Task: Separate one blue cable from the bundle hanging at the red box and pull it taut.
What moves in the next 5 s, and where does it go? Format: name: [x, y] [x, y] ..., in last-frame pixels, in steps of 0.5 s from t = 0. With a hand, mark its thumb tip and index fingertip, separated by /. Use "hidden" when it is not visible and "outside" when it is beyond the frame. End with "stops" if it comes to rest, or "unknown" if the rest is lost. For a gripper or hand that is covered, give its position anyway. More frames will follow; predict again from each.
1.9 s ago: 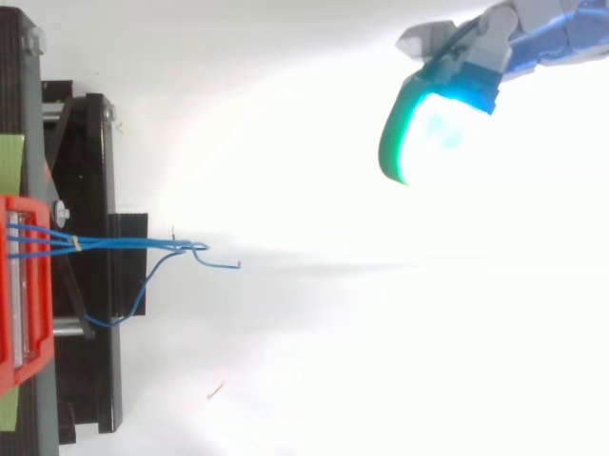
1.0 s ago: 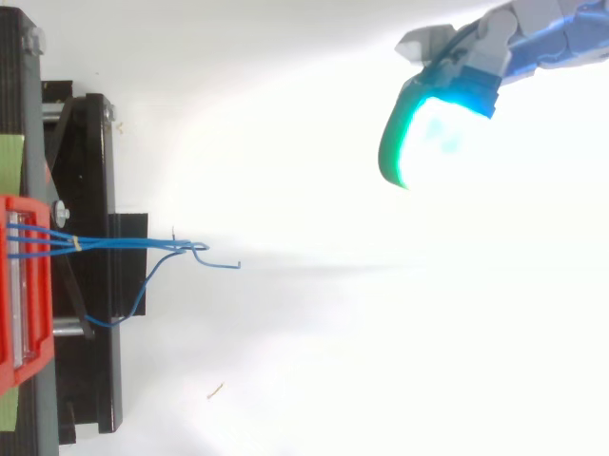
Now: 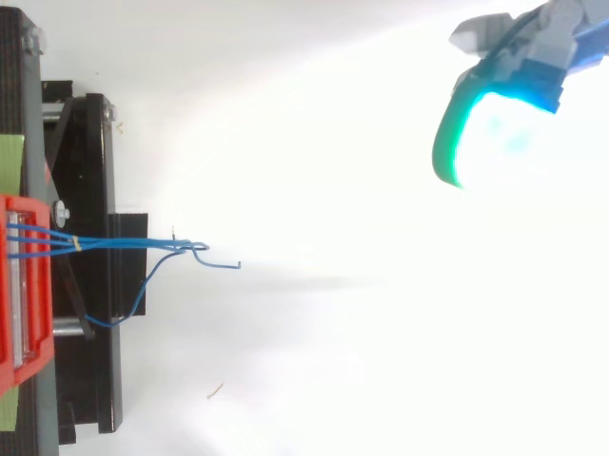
five-fingered robot hand: [607, 266]/[478, 184] [607, 228]/[464, 149] [607, 203]/[426, 127] [607, 184]/[410, 114] [499, 167]/[335, 125] [382, 190]/[259, 145] [323, 250]/[203, 157] [253, 262]/[161, 180] [225, 267]/[145, 226] [215, 277]/[136, 247] [206, 288]/[127, 267]

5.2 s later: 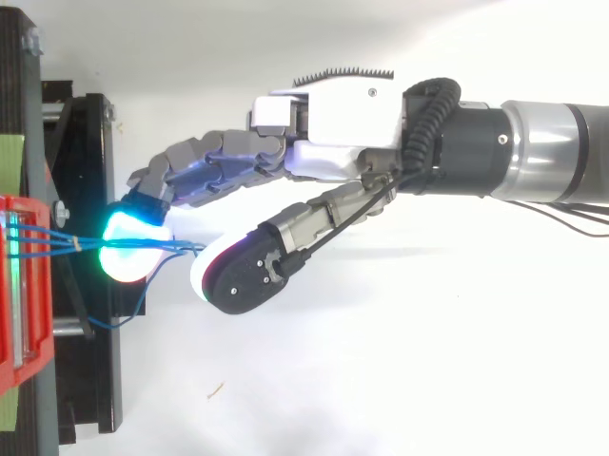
blue cable with yellow tape: [119, 243] [119, 244] [123, 247] [134, 247] [145, 227] [147, 205] [147, 195] [146, 180] [145, 176] [145, 174] [147, 179]
plain blue cable: [129, 254] [131, 256] [134, 260] [144, 260] [158, 240] [161, 216] [161, 203] [160, 183] [159, 182] [159, 182] [159, 187]
plain blue cable: [116, 242] [117, 245] [120, 249] [131, 251] [144, 234] [145, 212] [145, 202] [145, 186] [144, 182] [144, 180] [146, 185]
five-fingered robot hand: [202, 292]/[124, 276] [190, 286]/[124, 282] [189, 299]/[120, 291] [195, 309]/[135, 296] [201, 288]/[155, 280] [190, 243]/[158, 256] [179, 223]/[162, 244] [175, 213]/[162, 227] [167, 197]/[164, 222] [161, 185]/[166, 220] [159, 191]/[169, 225]

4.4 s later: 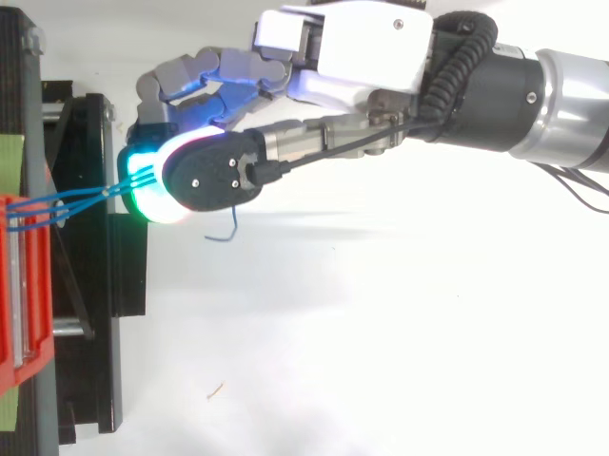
blue cable with yellow tape: [145, 173] [147, 178] [149, 182] [152, 189] [152, 190] [152, 194] [154, 199] [155, 202] stops
plain blue cable: [159, 180] [159, 186] [160, 192] [160, 206] [158, 217] [148, 230] [132, 244] [120, 257] [121, 258] [124, 262] [126, 261]
plain blue cable: [144, 179] [146, 184] [147, 190] [149, 199] [149, 203] [150, 207] [150, 211] [150, 215] [150, 226] [148, 251] [148, 251]
five-fingered robot hand: [161, 184]/[166, 219] [159, 190]/[168, 224] [158, 195]/[171, 230] [161, 233]/[167, 235] [164, 231]/[164, 237] [163, 233]/[163, 241] [160, 236]/[165, 246] [154, 236]/[166, 250] [155, 257]/[164, 251] [171, 282]/[162, 254] [165, 266]/[163, 254]

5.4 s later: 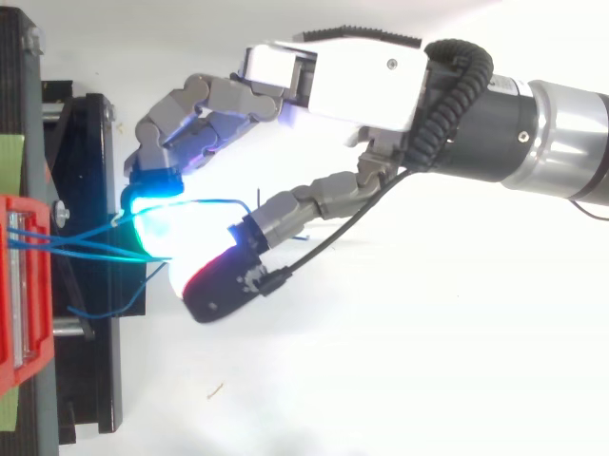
blue cable with yellow tape: [155, 206] [151, 206] [148, 206] [146, 205] [144, 210] [144, 207] [146, 201] [147, 197] [147, 196] [150, 196] [178, 199]
plain blue cable: [126, 262] [125, 263] [124, 261] [123, 259] [121, 263] [122, 261] [123, 255] [123, 250] stops
plain blue cable: [148, 256] [147, 258] [147, 257] [146, 256] [145, 261] [145, 258] [146, 249] [146, 242] [146, 237] [147, 236] [157, 234]
five-fingered robot hand: [182, 297]/[162, 255] [181, 291]/[165, 256] [178, 290]/[159, 254] [176, 290]/[154, 253] [183, 294]/[153, 257] [179, 290]/[153, 254] [164, 265]/[147, 246] [156, 247]/[138, 240] [157, 255]/[133, 237] [163, 271]/[128, 235] [205, 290]/[168, 233]

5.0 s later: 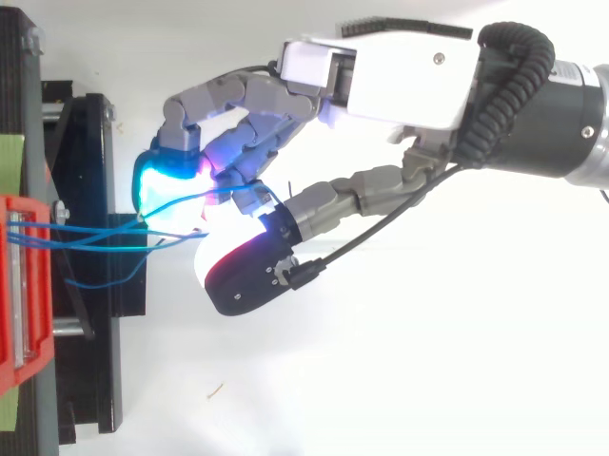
blue cable with yellow tape: [178, 199] [177, 203] [172, 213] [167, 232] [169, 247] [171, 259] [171, 267] [172, 271] [173, 271] [173, 270] [174, 275]
plain blue cable: [125, 250] [125, 250] [123, 251] [122, 257] [123, 264] [124, 269] [124, 271] [124, 270] [124, 266] [124, 259] [125, 258]
plain blue cable: [157, 234] [157, 231] [155, 236] [153, 252] [153, 262] [154, 268] [154, 272] [154, 269] [154, 259] [154, 255] [155, 252]
five-fingered robot hand: [205, 290]/[168, 233] [199, 272]/[157, 222] [196, 276]/[153, 232] [185, 278]/[149, 245] [187, 287]/[157, 260] [189, 296]/[166, 272] [191, 304]/[173, 277] [195, 309]/[180, 281] [194, 309]/[184, 283] [197, 308]/[184, 286] [198, 311]/[185, 291]

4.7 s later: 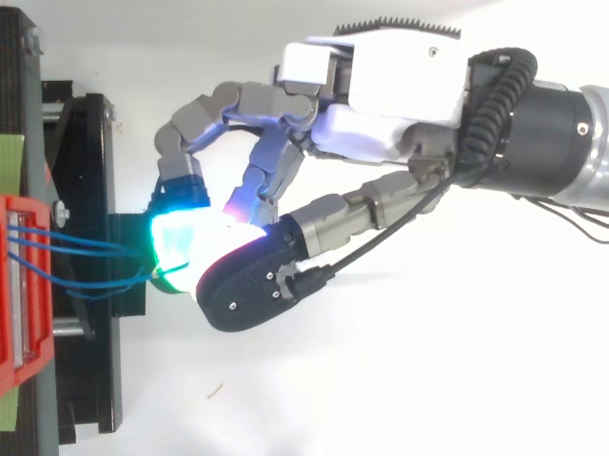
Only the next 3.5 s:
blue cable with yellow tape: [173, 270] [175, 278] [178, 287] stops
five-fingered robot hand: [198, 308]/[184, 288] [198, 313]/[186, 294] [198, 318]/[188, 300] stops

